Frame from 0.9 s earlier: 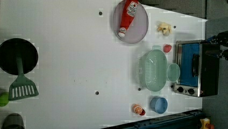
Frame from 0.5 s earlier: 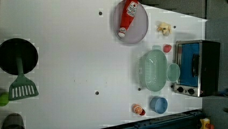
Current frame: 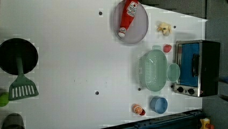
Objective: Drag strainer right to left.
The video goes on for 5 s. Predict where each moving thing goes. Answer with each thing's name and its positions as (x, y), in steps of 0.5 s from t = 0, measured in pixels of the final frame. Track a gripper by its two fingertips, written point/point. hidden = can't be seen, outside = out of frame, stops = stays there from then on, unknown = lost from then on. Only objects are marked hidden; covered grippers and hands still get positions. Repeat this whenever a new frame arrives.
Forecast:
green oval strainer: (152, 70) (152, 70) (152, 70) (152, 70) (148, 69) (143, 68) (134, 67) (126, 67) (117, 66) (108, 66) (99, 68)
black robot gripper: (217, 79)/(219, 96) (186, 71)/(188, 87) (155, 63)/(158, 78) (146, 65)/(147, 80) (141, 63)/(142, 79) (135, 61)/(136, 77) (126, 59)/(127, 76) (116, 59)/(117, 76) (106, 58)/(107, 76) (95, 57)/(97, 76) (84, 59)/(87, 77)

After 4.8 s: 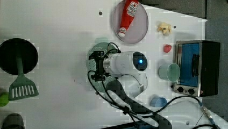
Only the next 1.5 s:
green oval strainer: (103, 66) (93, 70) (88, 72) (88, 72)
black robot gripper: (89, 57)/(91, 76) (78, 61)/(80, 79) (73, 63)/(75, 81) (94, 55)/(99, 74)

